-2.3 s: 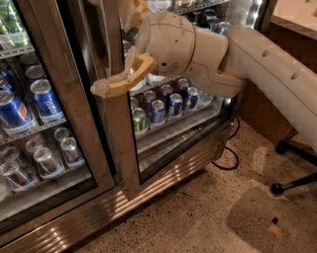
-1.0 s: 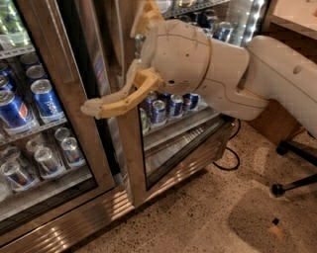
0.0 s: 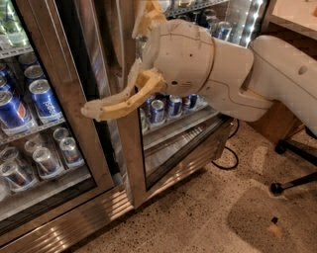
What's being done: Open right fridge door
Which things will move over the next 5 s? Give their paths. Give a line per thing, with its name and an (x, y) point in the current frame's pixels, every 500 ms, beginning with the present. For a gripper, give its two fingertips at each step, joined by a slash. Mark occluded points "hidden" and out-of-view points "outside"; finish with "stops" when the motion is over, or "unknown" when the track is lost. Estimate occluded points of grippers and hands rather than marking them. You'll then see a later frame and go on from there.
yellow two-finger robot gripper: (82, 111)/(129, 0) (84, 111)/(131, 0) (88, 112)/(134, 0) (92, 114)/(138, 0) (97, 118)/(141, 0) (98, 119)/(141, 0) (99, 121)/(142, 0) (97, 123)/(142, 0) (98, 125)/(144, 0) (94, 120)/(140, 0) (95, 116)/(144, 0)

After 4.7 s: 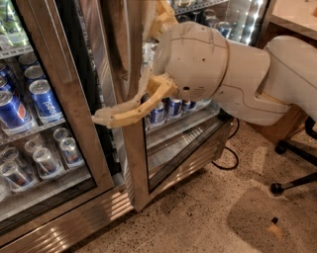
steel-framed glass fridge door: (175, 85) (177, 86) (178, 86) (180, 87) (183, 89) (186, 91) stops
yellow two-finger robot gripper: (93, 118)/(138, 0) (96, 116)/(144, 0) (98, 116)/(149, 0) (108, 107)/(164, 0) (178, 69)/(241, 0) (249, 31)/(309, 0) (277, 6)/(315, 0) outside outside outside outside

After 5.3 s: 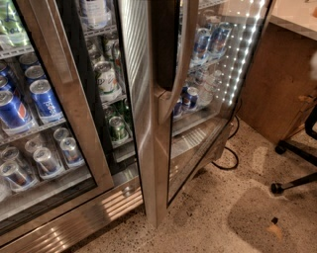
yellow two-finger robot gripper: (311, 65)/(315, 0) (297, 55)/(315, 0) outside outside outside (274, 171)/(315, 59) (261, 149)/(315, 44) (241, 115)/(313, 22) (224, 75)/(299, 0) (199, 63)/(270, 0) (174, 66)/(240, 8)

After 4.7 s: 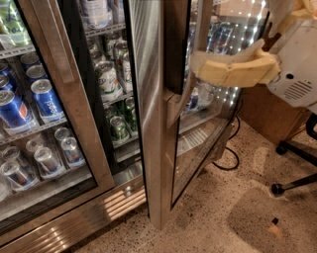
yellow two-finger robot gripper: (191, 60)/(260, 0) (165, 69)/(230, 11) (140, 79)/(199, 23) (129, 79)/(178, 31) (147, 62)/(176, 32) (162, 50)/(174, 33) (169, 46)/(175, 34) (175, 43)/(176, 35) (178, 43)/(178, 36) stops

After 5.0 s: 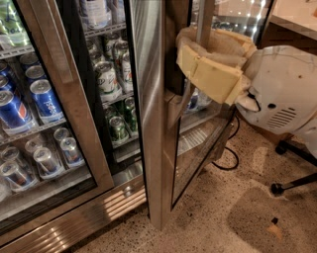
steel-framed glass fridge door: (193, 94) (193, 94) (193, 94) (193, 94) (193, 94) (192, 94) (196, 96) (200, 98) (203, 99) stops
yellow two-finger robot gripper: (180, 43)/(179, 37) (180, 42)/(178, 36) (179, 42)/(177, 36) (178, 43)/(177, 36) (174, 45)/(177, 36) (158, 88)/(189, 22) (153, 106)/(210, 8) (150, 105)/(235, 3) (152, 106)/(275, 4) (153, 106)/(302, 5) (153, 106)/(302, 5)

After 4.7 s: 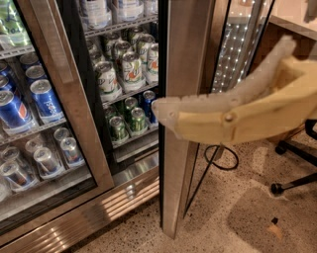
steel-framed glass fridge door: (205, 100) (205, 100) (205, 100) (205, 100) (205, 100) (208, 101) (216, 104) (230, 108) (229, 108) (233, 109) (245, 113)
yellow two-finger robot gripper: (153, 106)/(302, 5) (153, 106)/(302, 5) (153, 106)/(302, 5) (153, 106)/(302, 5) (153, 106)/(302, 5) (179, 108)/(313, 5) (193, 100)/(315, 0) (198, 102)/(315, 0) (201, 103)/(315, 0) outside outside

